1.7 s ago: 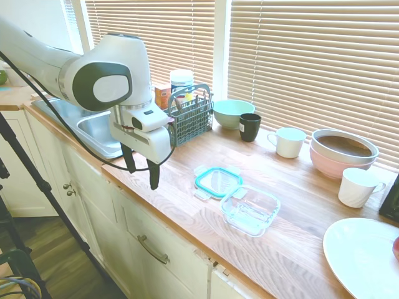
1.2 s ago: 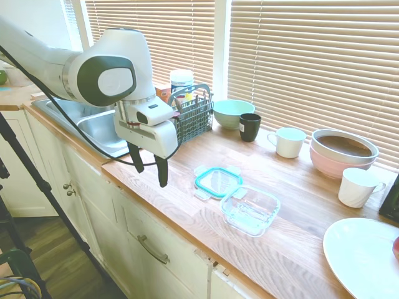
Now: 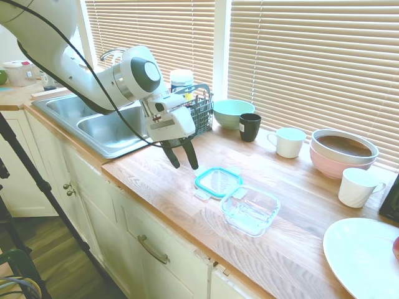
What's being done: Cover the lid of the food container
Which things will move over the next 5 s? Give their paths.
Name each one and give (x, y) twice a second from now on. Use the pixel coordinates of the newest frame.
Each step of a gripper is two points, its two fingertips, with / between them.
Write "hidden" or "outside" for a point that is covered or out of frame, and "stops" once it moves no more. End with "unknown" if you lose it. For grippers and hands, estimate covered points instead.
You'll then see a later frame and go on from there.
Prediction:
clear lid with teal rim: (219, 183) (219, 183) (219, 183) (219, 183) (220, 183) (221, 184) (222, 185) (223, 185) (224, 186) (226, 186) (228, 186)
gripper: (194, 163)/(179, 163) (202, 160)/(188, 161) (208, 164)/(194, 165) (211, 164)/(197, 165) (213, 166)/(200, 168) (217, 168)/(203, 170) (218, 167)/(204, 171) (218, 167)/(204, 171) (216, 169)/(204, 172) (213, 172)/(207, 174) (210, 175)/(210, 175)

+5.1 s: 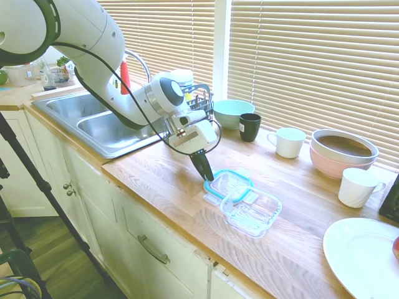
clear lid with teal rim: (228, 186) (219, 178) (209, 168) (209, 164) (208, 160) (211, 159) (215, 158) (217, 157) (219, 156) (221, 157) (225, 165)
gripper: (210, 175)/(210, 175) (203, 165)/(203, 165) (195, 150)/(195, 150) (197, 141)/(197, 141) (205, 138)/(205, 138) (209, 134)/(209, 134) (216, 134)/(216, 134) (218, 129)/(218, 129) (219, 130)/(219, 130) (221, 131)/(221, 131) (225, 139)/(225, 139)

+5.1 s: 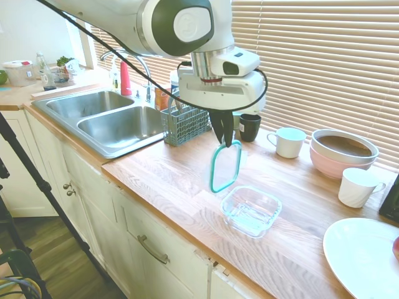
clear lid with teal rim: (226, 166) (231, 170) (238, 176) (245, 186) (247, 192) (248, 196) (249, 200) stops
gripper: (227, 140)/(227, 140) (233, 144)/(233, 144) (246, 153)/(246, 153) (265, 172)/(265, 172) (280, 186)/(280, 186) (279, 199)/(279, 199) (276, 207)/(276, 207) (277, 193)/(277, 193) (242, 152)/(242, 152) (228, 150)/(228, 150) (223, 159)/(219, 158)

